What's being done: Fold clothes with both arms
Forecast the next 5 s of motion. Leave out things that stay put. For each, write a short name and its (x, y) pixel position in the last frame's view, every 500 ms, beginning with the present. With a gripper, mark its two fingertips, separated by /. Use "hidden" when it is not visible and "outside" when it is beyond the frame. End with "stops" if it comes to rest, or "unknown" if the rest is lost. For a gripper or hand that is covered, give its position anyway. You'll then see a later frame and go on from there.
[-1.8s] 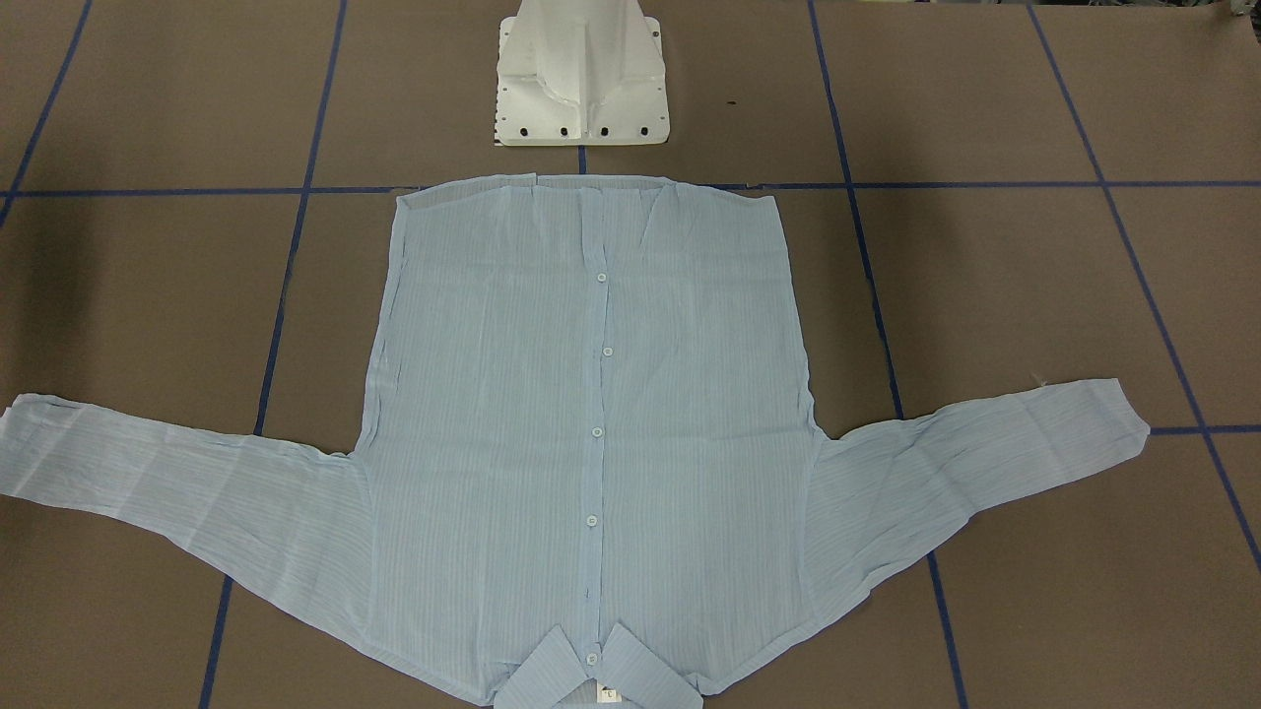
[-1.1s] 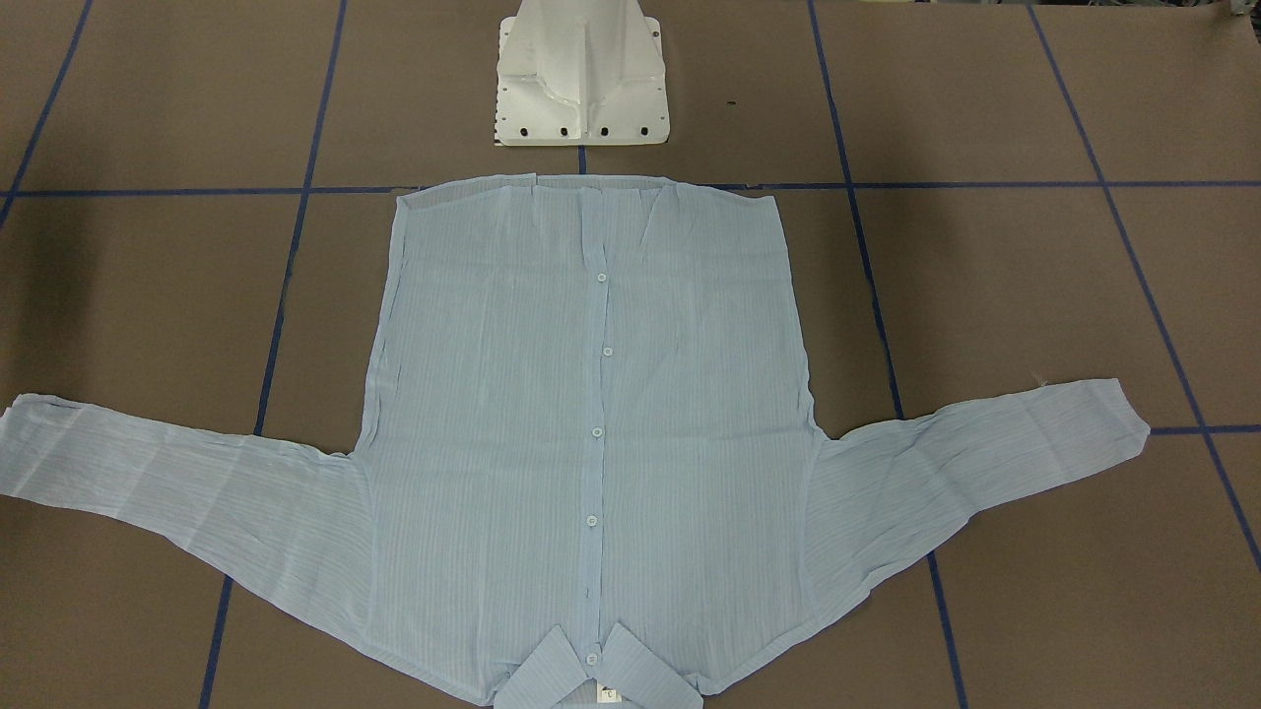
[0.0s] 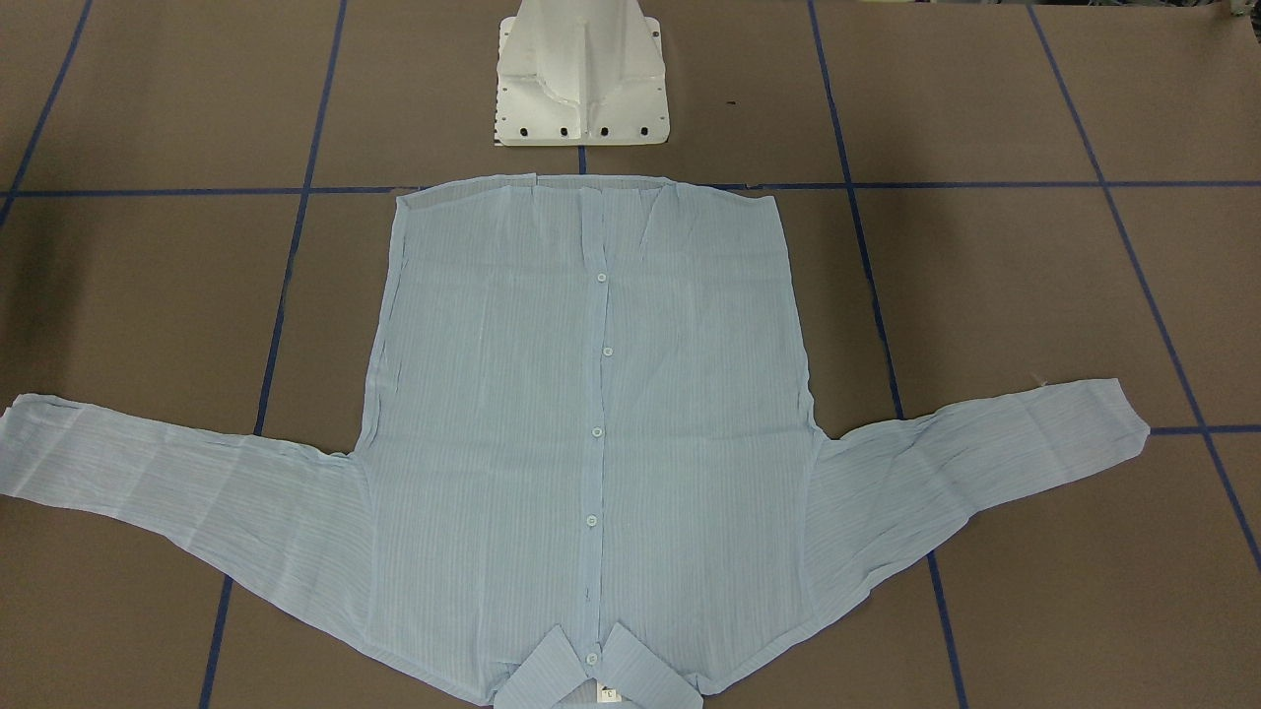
light blue button-up shirt: (585, 447) (585, 447) (585, 447) (585, 447) (585, 447) (585, 447) (585, 447) (590, 447) (601, 447) (627, 447) (634, 446)
robot's right gripper: outside outside outside (6, 474)/outside (5, 473)/outside outside outside outside (120, 461)/(119, 460) (339, 477)/(338, 477) (595, 476)/(594, 476)

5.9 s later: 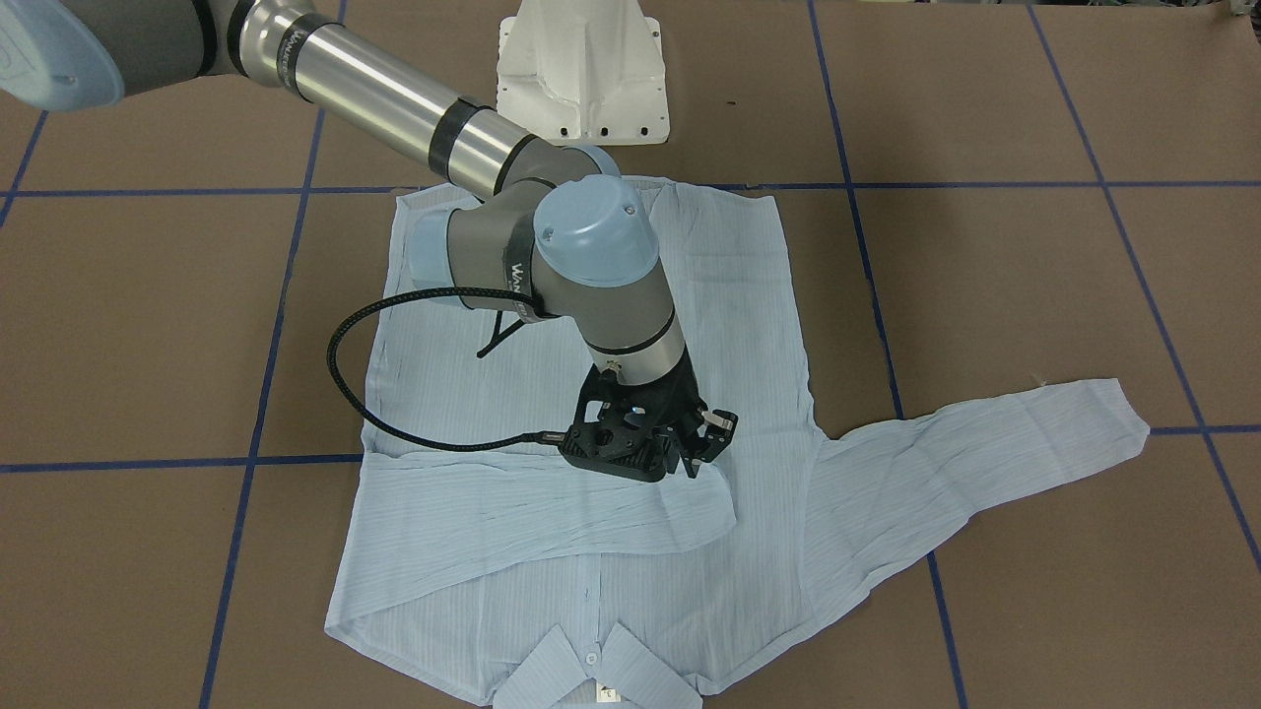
light blue button-up shirt: (644, 443) (644, 443) (644, 443) (644, 443) (644, 443) (644, 443) (643, 443) (637, 443) (618, 443) (596, 443) (593, 442)
robot's left gripper: outside outside/(1259, 268) (1259, 364)/(1183, 351) (1174, 420)/(1113, 408) (1160, 431)/(1112, 424) (1157, 432)/(1116, 426) (1135, 430)/(1132, 430) (1106, 437)/(1105, 437) (858, 401)/(857, 401) (605, 401)/(604, 401) (512, 406)/(511, 406)
robot's right gripper: (694, 470)/(677, 467) (730, 458)/(661, 444) (591, 403)/(519, 384) (468, 376)/(398, 359) (434, 372)/(365, 355) (428, 374)/(359, 357) (430, 370)/(361, 354) (400, 368)/(331, 352) (304, 372)/(229, 360) (239, 379)/(161, 366) (215, 379)/(136, 365)

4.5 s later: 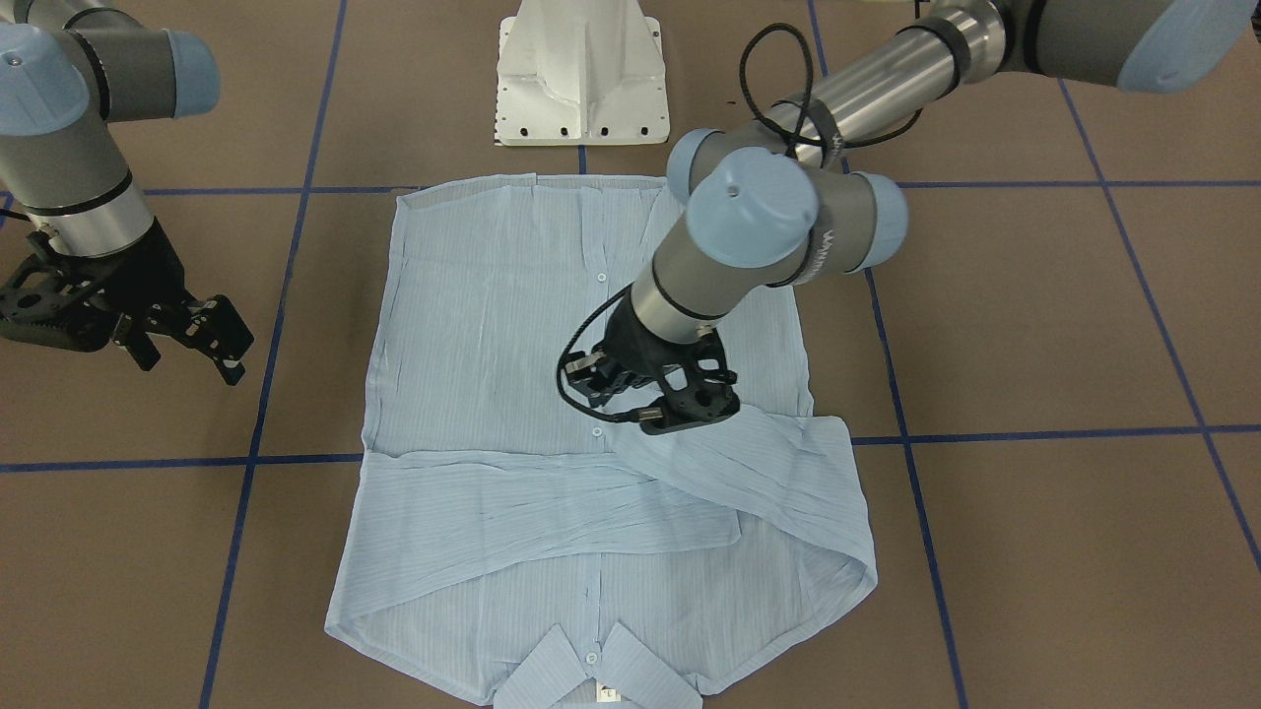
robot's left gripper: (598, 402)/(597, 402) (509, 406)/(508, 406) (488, 400)/(481, 400) (490, 379)/(445, 381) (582, 333)/(523, 330) (641, 319)/(586, 313) (653, 317)/(597, 311) (669, 309)/(614, 302) (674, 308)/(620, 301) (677, 306)/(623, 299) (685, 302)/(631, 294)
robot's right gripper: (237, 379)/(159, 366) (215, 379)/(135, 365) (209, 374)/(129, 360) (263, 328)/(190, 318) (398, 241)/(339, 226) (427, 201)/(379, 185) (415, 205)/(373, 189) (414, 204)/(379, 190) (415, 202)/(385, 191) (402, 199)/(400, 198) (412, 201)/(406, 199)

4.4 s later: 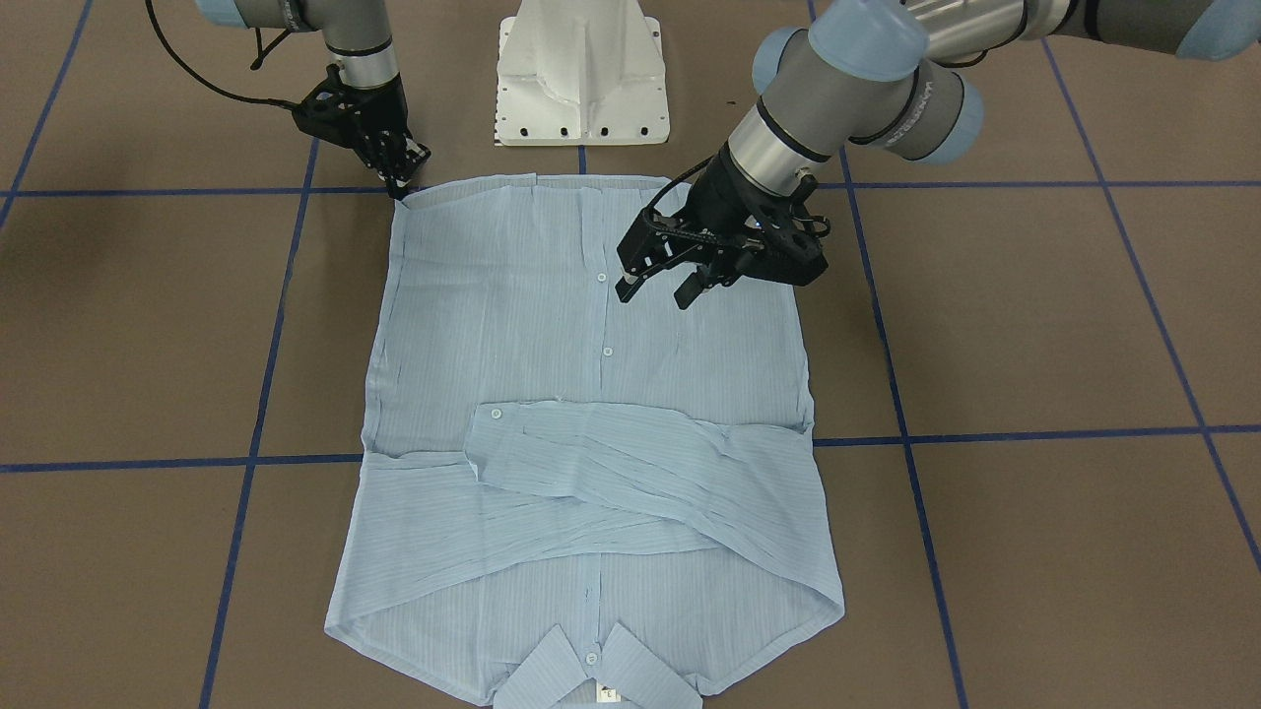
robot's left gripper: (675, 307)/(621, 299) (684, 302)/(631, 294) (687, 302)/(633, 295) (689, 304)/(636, 297) (689, 304)/(636, 297) (726, 290)/(678, 285) (782, 236)/(739, 236) (779, 206)/(742, 211) (764, 195)/(741, 200) (756, 183)/(755, 183) (770, 185)/(745, 192)

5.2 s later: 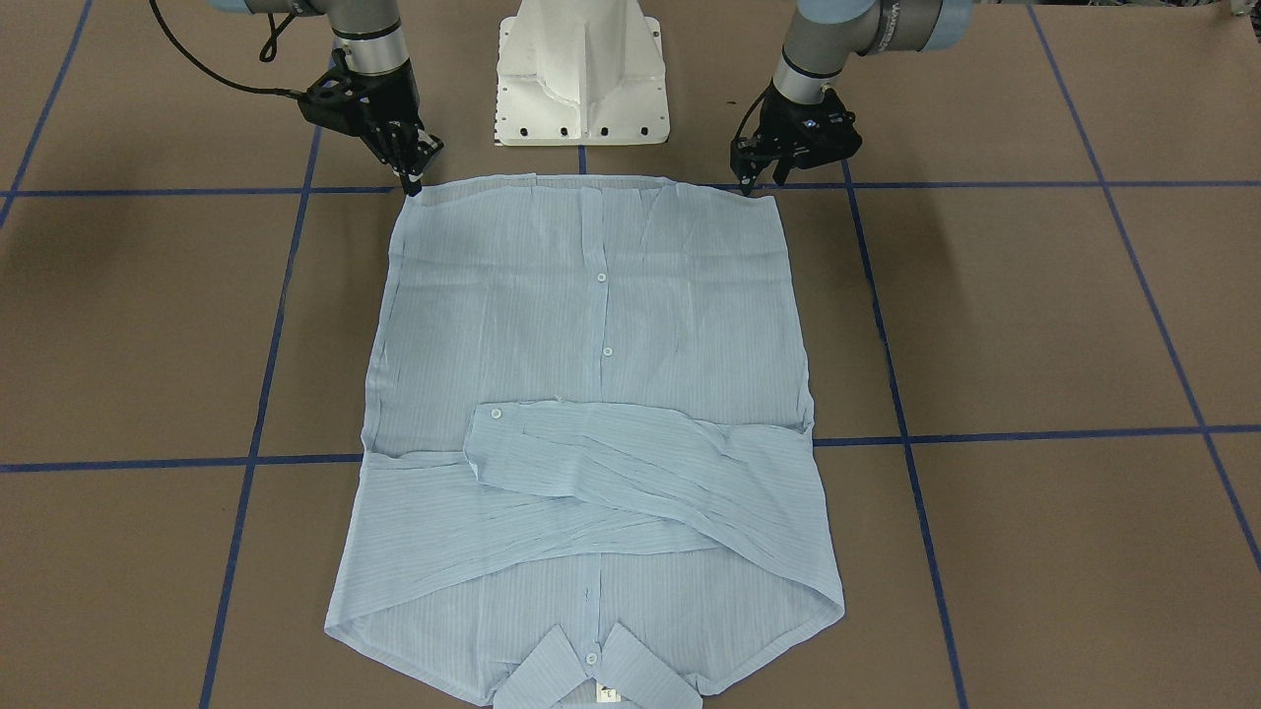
light blue button-up shirt: (589, 439) (589, 439) (589, 439) (589, 439) (590, 424) (591, 409) (591, 408) (591, 450) (591, 493) (591, 504) (591, 506)
robot's left gripper: (775, 187)/(743, 196) (780, 201)/(752, 208) (778, 204)/(753, 210) (760, 206)/(760, 206) (761, 181)/(761, 181) (768, 144)/(767, 144) (762, 138)/(762, 138) (803, 274)/(803, 274) (868, 390)/(868, 390) (864, 508)/(863, 508) (858, 584)/(858, 584)
robot's right gripper: (415, 195)/(415, 195) (414, 196)/(414, 196) (413, 196)/(413, 196) (414, 196)/(414, 196) (416, 186)/(416, 186) (411, 131)/(411, 131) (408, 123)/(408, 123) (380, 193)/(380, 193) (294, 315)/(294, 315) (303, 463)/(303, 463) (321, 519)/(321, 519)

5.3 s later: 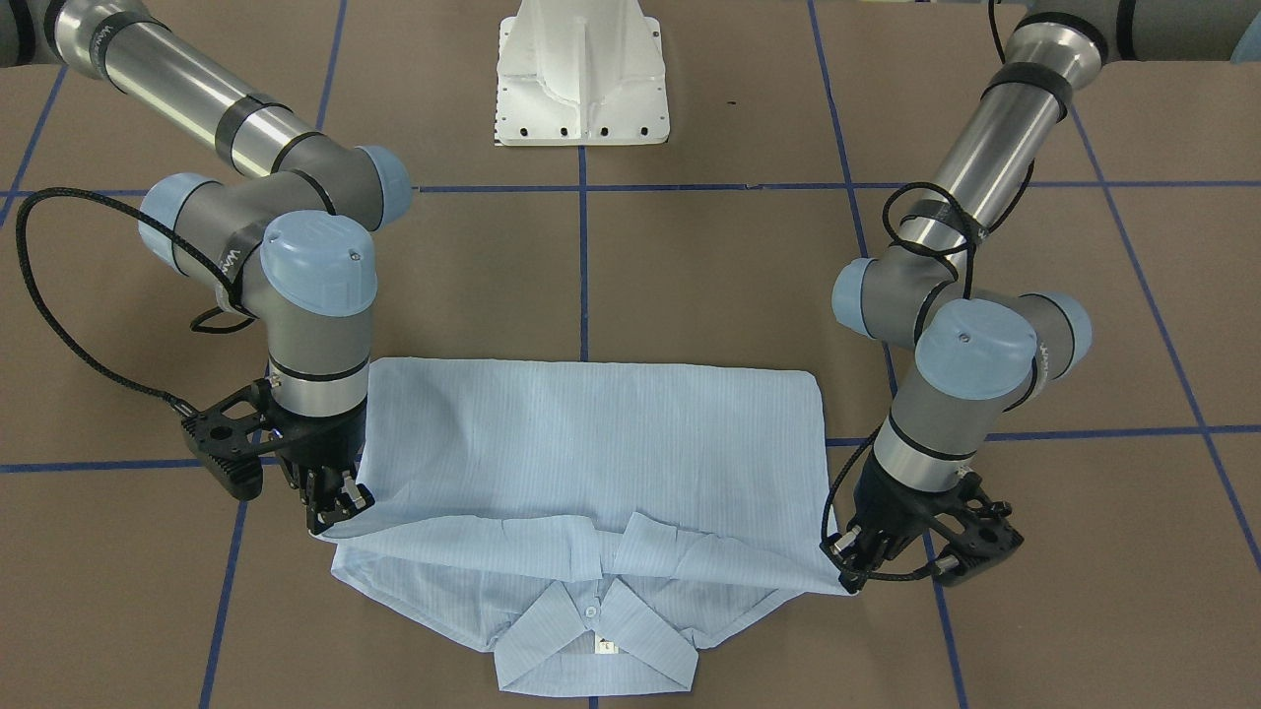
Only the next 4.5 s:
light blue button-up shirt: (591, 508) (590, 510) (590, 511) (589, 512) (589, 512) (588, 508) (564, 444) (541, 380) (531, 346) (523, 315)
robot's left gripper: (848, 588)/(848, 588) (852, 578)/(837, 584) (869, 560)/(847, 569) (871, 557)/(850, 565) (871, 557)/(850, 565) (868, 556)/(847, 564) (820, 480)/(800, 485) (777, 398)/(758, 401) (763, 352)/(739, 358) (743, 322)/(714, 332)
robot's right gripper: (321, 527)/(321, 527) (347, 552)/(324, 529) (382, 455)/(337, 415) (391, 389)/(350, 355) (391, 395)/(353, 362) (385, 376)/(382, 374) (396, 309)/(395, 309) (436, 176)/(436, 176) (452, 106)/(452, 106) (462, 103)/(445, 95)

